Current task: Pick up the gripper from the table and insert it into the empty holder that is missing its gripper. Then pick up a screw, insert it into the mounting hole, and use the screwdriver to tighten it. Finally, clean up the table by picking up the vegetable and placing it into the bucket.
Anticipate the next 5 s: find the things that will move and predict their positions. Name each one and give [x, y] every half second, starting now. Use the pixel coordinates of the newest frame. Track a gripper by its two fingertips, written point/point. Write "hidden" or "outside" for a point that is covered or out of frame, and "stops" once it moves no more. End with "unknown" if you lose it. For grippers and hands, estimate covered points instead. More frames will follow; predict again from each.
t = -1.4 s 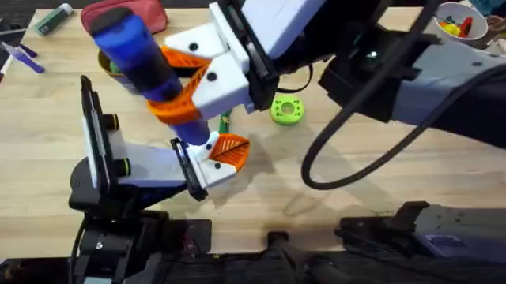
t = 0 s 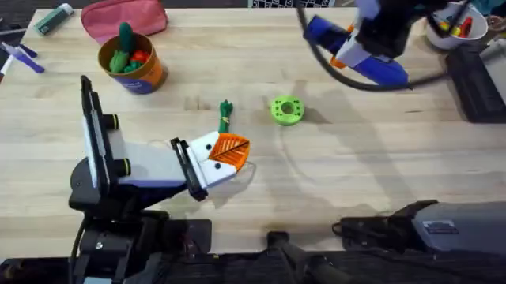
blue electric screwdriver: [357, 54] [352, 76] [351, 101] stops
green toy asparagus bundle: [225, 118] [225, 118] [225, 118] [225, 118] [225, 118] [225, 118] [225, 118] [225, 118] [225, 118] [220, 117] [191, 84]
left gripper: [248, 140]/[250, 143] [248, 140]/[250, 143] [248, 140]/[250, 143] [246, 136]/[253, 151] [236, 120]/[260, 160] [199, 103]/[239, 128] [220, 101]/[234, 108] [202, 106]/[238, 113] [202, 121]/[240, 122] [215, 118]/[224, 122] [186, 84]/[196, 87]
right gripper: [331, 63]/[345, 34] [331, 83]/[341, 63] [330, 111]/[338, 92] [330, 117]/[341, 84] [323, 73]/[342, 46] [344, 78]/[355, 69] [353, 113]/[356, 108] stops

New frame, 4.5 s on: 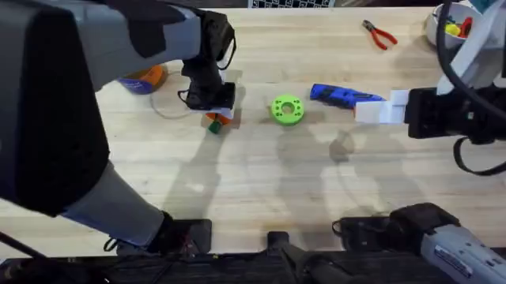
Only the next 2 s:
green toy asparagus bundle: [220, 117] [191, 84] [170, 74] [149, 65] [128, 56]
left gripper: [215, 118]/[224, 122] [186, 84]/[196, 87] [155, 75]/[178, 75] [125, 66]/[160, 63] [94, 57]/[142, 50]

